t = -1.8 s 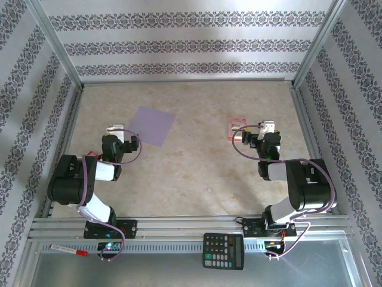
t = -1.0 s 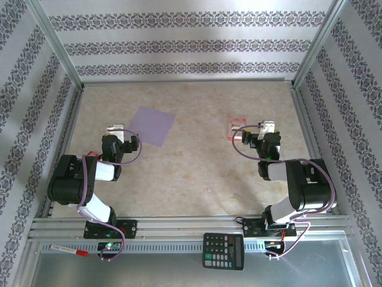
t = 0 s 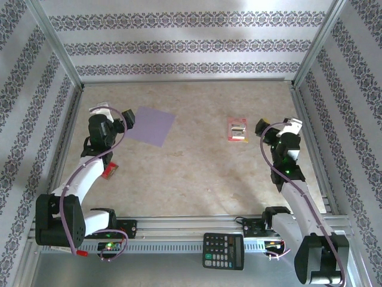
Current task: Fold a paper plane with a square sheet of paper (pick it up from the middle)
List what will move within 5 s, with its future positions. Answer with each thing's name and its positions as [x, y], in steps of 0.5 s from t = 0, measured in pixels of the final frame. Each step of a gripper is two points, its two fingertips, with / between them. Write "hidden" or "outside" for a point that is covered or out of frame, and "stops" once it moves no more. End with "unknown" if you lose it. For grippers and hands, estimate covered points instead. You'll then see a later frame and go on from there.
purple square paper: [150, 126] [152, 131] [153, 135] [156, 141] [165, 152] [173, 161] [174, 161] [176, 162] [190, 160] [205, 162] [204, 168]
robot's left gripper: [108, 116]/[128, 111] [135, 119]/[154, 117] [144, 123]/[162, 126] [157, 146]/[174, 151] [164, 152]/[182, 160] [166, 152]/[182, 160] [167, 153]/[181, 160] [169, 154]/[179, 159] [194, 152]/[197, 152] [200, 159]/[202, 158] [198, 166]/[200, 164]
robot's right gripper: [264, 120]/[284, 128] [214, 133]/[234, 132] [212, 135]/[232, 135] [217, 137]/[237, 137] [226, 141]/[247, 141] [227, 143]/[247, 143] [227, 144]/[247, 144] [226, 145]/[245, 146] [228, 141]/[247, 143] [221, 150]/[232, 153] [209, 166]/[214, 168]

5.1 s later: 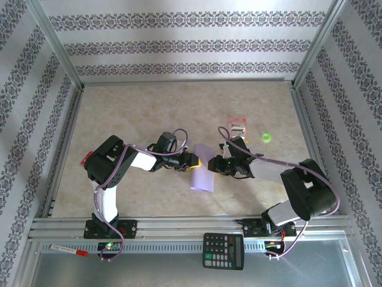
purple square paper: [204, 168] [201, 167] [199, 166] [198, 166] [197, 165] [196, 166] [196, 168] [196, 169] [195, 169] stops
robot's left gripper: [198, 166]/[201, 164] [192, 166]/[200, 163] [186, 166]/[198, 164] [187, 170]/[198, 169] [191, 171]/[198, 170] [193, 173]/[195, 173] [193, 176]/[195, 176] [192, 177]/[194, 177] [191, 177]/[194, 176] [187, 175]/[192, 175] [185, 176]/[189, 176]
robot's right gripper: [208, 167]/[212, 169] [206, 166]/[209, 167] [206, 166]/[208, 167] [205, 166]/[207, 167] [202, 164]/[204, 165] [204, 160]/[208, 162] [206, 163]/[211, 165] [205, 159]/[209, 160] stops

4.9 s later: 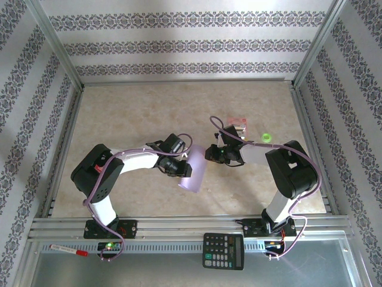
robot's right gripper: [206, 157]/[209, 158] [205, 156]/[208, 156] [204, 153]/[209, 153] [200, 172]/[202, 173] [198, 174]/[200, 175] [199, 174]/[200, 175] [198, 174]/[200, 175] [206, 167]/[209, 168] [210, 158]/[215, 159] [201, 151]/[204, 151] [200, 152]/[203, 152]

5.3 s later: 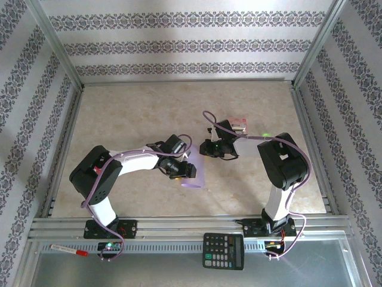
robot's left gripper: [184, 177]/[194, 177] [182, 170]/[193, 170] [184, 169]/[189, 169] stops
robot's right gripper: [200, 152]/[202, 153] [200, 152]/[202, 153] [200, 152]/[203, 152] [206, 149]/[210, 149] [208, 150]/[211, 151] [216, 153]/[220, 154] [220, 155]/[224, 156] [220, 156]/[224, 157] [206, 170]/[209, 170] [199, 182]/[201, 182] [195, 182]/[197, 182]

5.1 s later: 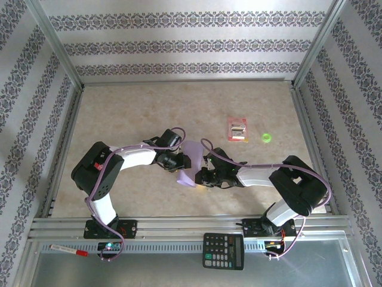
robot's left gripper: [184, 170]/[190, 168] [177, 172]/[189, 170] [180, 179]/[186, 179] [181, 180]/[185, 179] [182, 180]/[184, 179] [182, 185]/[184, 184] [182, 187]/[184, 187] [183, 188]/[185, 187] [178, 185]/[187, 182] [179, 164]/[188, 163] [178, 163]/[184, 163]
robot's right gripper: [195, 182]/[197, 182] [195, 182]/[197, 182] [195, 182]/[197, 182] [195, 180]/[198, 181] [200, 172]/[203, 173] [201, 155]/[204, 156] [200, 156]/[203, 156] [196, 156]/[198, 157] stops

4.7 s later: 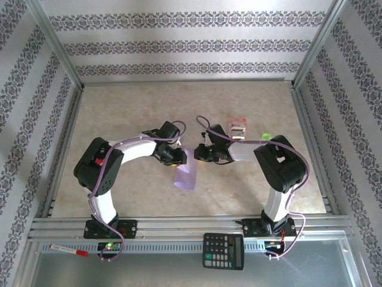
robot's left gripper: [179, 164]/[185, 164] [176, 160]/[185, 159] [172, 163]/[184, 163] [175, 166]/[185, 166] [182, 167]/[186, 167] [186, 171]/[187, 170] [185, 172]/[185, 171] [185, 172]/[185, 172] [184, 172]/[186, 172] [178, 172]/[188, 169] [177, 187]/[186, 186]
robot's right gripper: [195, 157]/[197, 157] [195, 157]/[197, 157] [195, 157]/[197, 157] [195, 157]/[197, 157] [196, 158]/[199, 158] [204, 157]/[208, 158] [203, 161]/[207, 161] [200, 171]/[203, 172] [194, 187]/[196, 187] stops

